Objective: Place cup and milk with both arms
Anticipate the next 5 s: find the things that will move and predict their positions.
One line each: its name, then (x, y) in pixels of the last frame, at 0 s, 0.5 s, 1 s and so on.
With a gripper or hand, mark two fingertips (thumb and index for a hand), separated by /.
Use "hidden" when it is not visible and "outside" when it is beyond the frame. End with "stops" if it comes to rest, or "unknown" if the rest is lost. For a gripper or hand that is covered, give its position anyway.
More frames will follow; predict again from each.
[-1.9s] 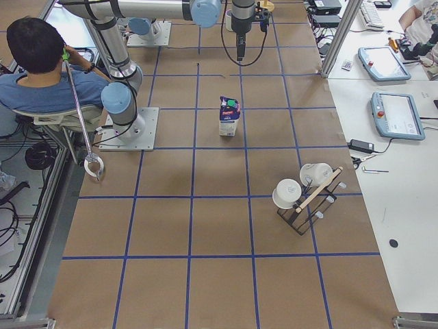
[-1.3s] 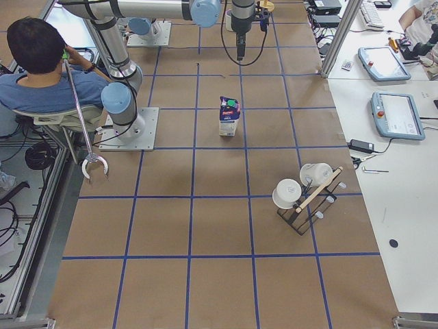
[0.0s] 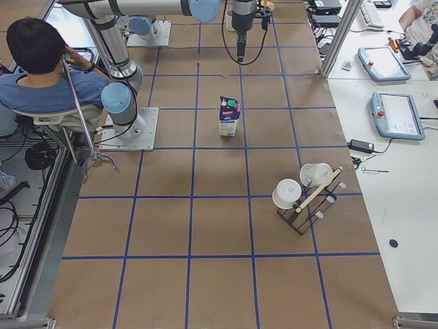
near arm gripper: (240, 62)/(240, 57) (239, 62)/(239, 57) (238, 62)/(238, 57) (238, 63)/(238, 58) (238, 64)/(238, 58) (237, 64)/(237, 58) (237, 64)/(237, 59) (237, 65)/(237, 59) (236, 65)/(236, 59) (237, 73)/(237, 67) (239, 84)/(239, 77)

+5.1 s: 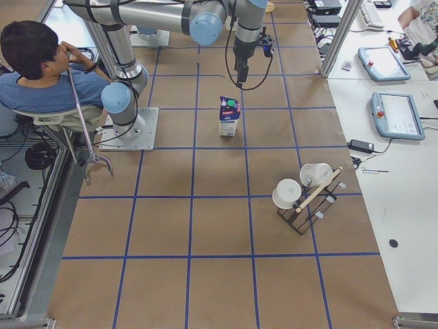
near arm gripper: (240, 87)/(240, 80) (238, 93)/(238, 86) (237, 99)/(237, 92) (237, 103)/(237, 95) (237, 107)/(237, 99) (239, 110)/(239, 102) (240, 114)/(240, 105) (241, 114)/(241, 106) (240, 114)/(240, 105) (237, 112)/(237, 104) (236, 110)/(236, 105)
seated person's right hand: (67, 53)/(62, 44) (69, 52)/(67, 41) (70, 52)/(71, 40) (70, 52)/(70, 41) (70, 52)/(69, 42) (71, 52)/(71, 41) (73, 52)/(73, 41) stops

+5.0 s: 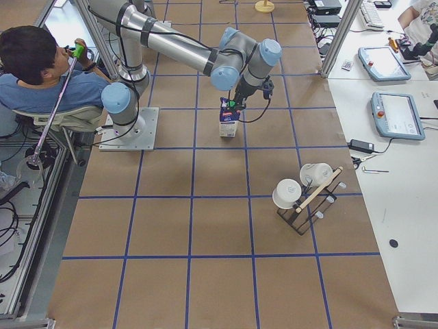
blue and white milk carton: (229, 118) (233, 110) (237, 102) (237, 92) (238, 81) (238, 73) (235, 72) stops
near arm gripper: (236, 110)/(236, 105) (240, 99)/(240, 95) (243, 89)/(243, 84) (243, 79)/(243, 74) (243, 68)/(243, 64) (243, 60)/(243, 55) (240, 59)/(240, 54) (238, 59)/(238, 54) (244, 60)/(244, 54) stops

